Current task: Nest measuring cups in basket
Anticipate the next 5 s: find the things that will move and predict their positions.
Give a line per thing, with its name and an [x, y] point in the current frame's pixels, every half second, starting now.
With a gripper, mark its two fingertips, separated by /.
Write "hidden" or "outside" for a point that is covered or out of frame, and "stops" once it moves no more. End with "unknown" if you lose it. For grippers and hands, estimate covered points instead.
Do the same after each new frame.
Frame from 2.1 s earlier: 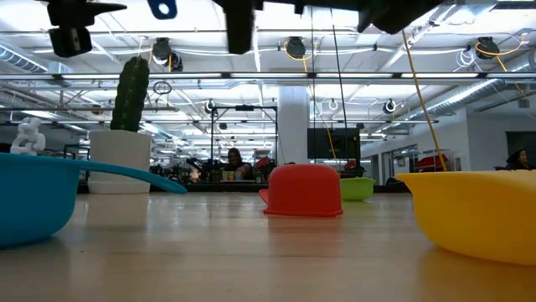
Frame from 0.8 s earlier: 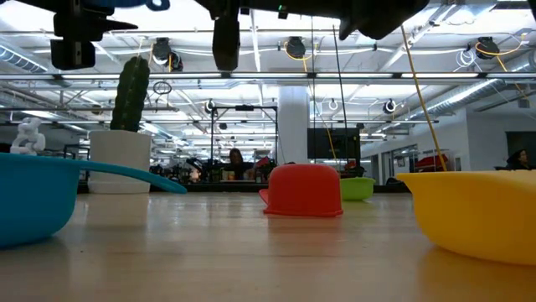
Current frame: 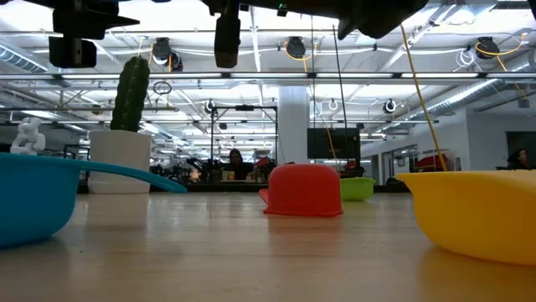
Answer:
blue measuring cup: hidden [109, 0] [102, 3] [93, 7] [84, 10] hidden hidden hidden hidden hidden hidden
robot's left gripper: [140, 19]/outside [144, 16]/outside [156, 24]/outside [164, 8]/outside outside outside outside outside outside outside outside
robot's right gripper: outside outside outside outside [158, 41]/[162, 29] [167, 78]/[174, 70] [182, 26]/[197, 24] outside outside outside outside

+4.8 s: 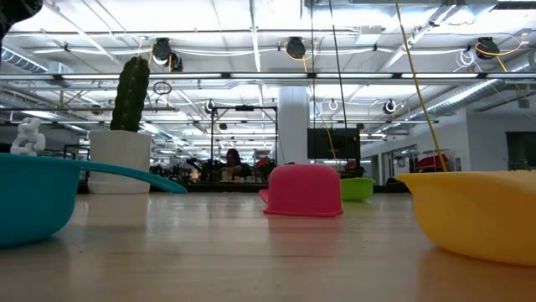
robot's left gripper: outside outside outside [2, 52]/outside [44, 68]/[34, 40] outside outside outside outside outside outside
robot's right gripper: outside outside outside outside outside outside [208, 93]/[208, 93] [270, 87]/[270, 87] [272, 94]/[272, 94] stops

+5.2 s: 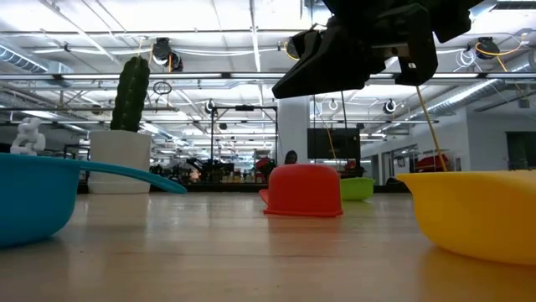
robot's left gripper: outside outside outside [154, 59]/[154, 56] [209, 68]/[215, 49] [242, 144]/[260, 133] [263, 153]/[276, 141] [260, 157]/[276, 144] [248, 186]/[271, 169] [262, 193]/[282, 176] [267, 199]/[286, 182]
robot's right gripper: [272, 94]/[272, 94] [272, 87]/[272, 87] [320, 76]/[320, 76] [344, 89]/[343, 90] [359, 71]/[354, 81] [357, 111]/[352, 117] [363, 123]/[355, 124] [367, 151]/[357, 145] [368, 157]/[357, 151] [363, 151]/[352, 147] [365, 152]/[353, 148]

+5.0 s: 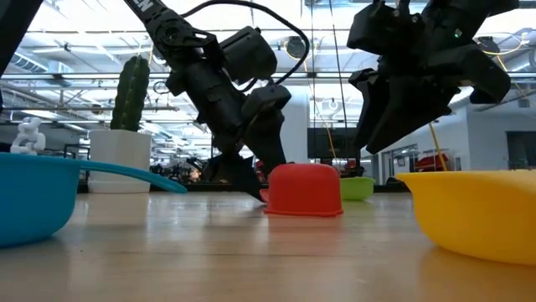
red measuring cup: [302, 191] [310, 191] [313, 184] [315, 177] [316, 170] [319, 164] [324, 151] [322, 97] [320, 43] [318, 0] hidden
robot's left gripper: [267, 199]/[286, 182] [270, 196]/[276, 191] [278, 187]/[279, 187] [283, 142]/[283, 142] [286, 130]/[286, 130] [287, 114]/[287, 114] [294, 86]/[297, 80] [257, 29]/[266, 14] [266, 11]/outside outside outside
robot's right gripper: [365, 152]/[353, 148] [365, 152]/[353, 148] [352, 143]/[344, 140] [305, 118]/[306, 124] [298, 124]/[301, 130] [292, 123]/[293, 128] [294, 120]/[294, 120] [305, 23]/[305, 23] outside outside outside

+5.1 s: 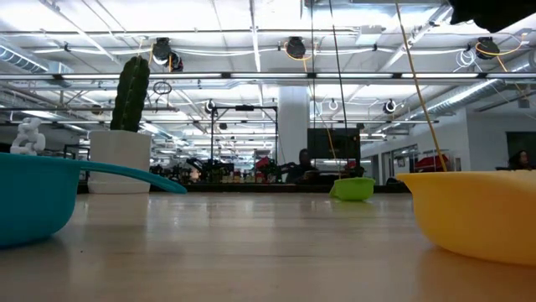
robot's right gripper: outside outside outside outside [329, 3]/[326, 13] [327, 15]/[324, 24] [326, 26]/[319, 35] [328, 38]/[321, 45] stops

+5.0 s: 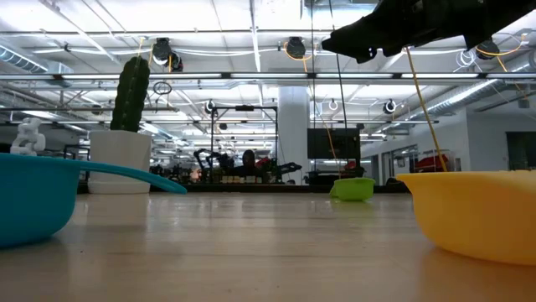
teal measuring cup: [46, 193] [46, 193] [46, 193] [46, 193] [46, 193] [46, 193] [46, 193] [46, 193] [49, 176] [74, 169] [194, 141]
robot's left gripper: outside outside [6, 56]/[20, 52] [131, 64]/[140, 61] [144, 31]/[152, 21] [124, 19]/[129, 5] [113, 43]/[117, 33] [121, 47]/[126, 38] [124, 50]/[130, 41] [131, 56]/[138, 49] outside
robot's right gripper: [328, 36]/[321, 44] [328, 36]/[321, 44] [331, 47]/[324, 55] [343, 64]/[332, 76] [281, 81]/[270, 88] [160, 104]/[163, 100] [143, 195]/[152, 162] [147, 210]/[145, 173] [127, 192]/[126, 182] [155, 173]/[155, 173] [245, 135]/[245, 135]

